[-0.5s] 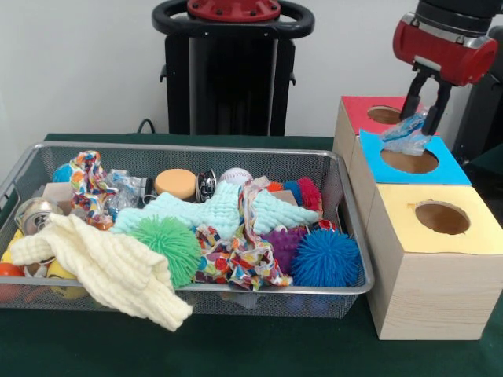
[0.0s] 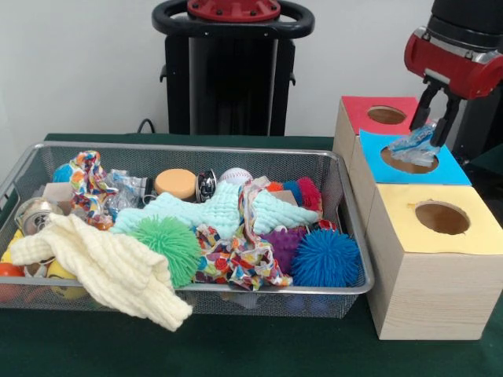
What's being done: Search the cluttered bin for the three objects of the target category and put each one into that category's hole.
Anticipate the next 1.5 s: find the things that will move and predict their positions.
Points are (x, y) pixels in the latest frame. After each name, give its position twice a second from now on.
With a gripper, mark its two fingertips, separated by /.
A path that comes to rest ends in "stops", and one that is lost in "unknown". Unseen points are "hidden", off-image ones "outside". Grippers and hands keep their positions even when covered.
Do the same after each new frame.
crumpled clear and blue plastic: (416, 145) (423, 150) stops
gripper: (422, 139)/(413, 133) (429, 143)/(420, 138) stops

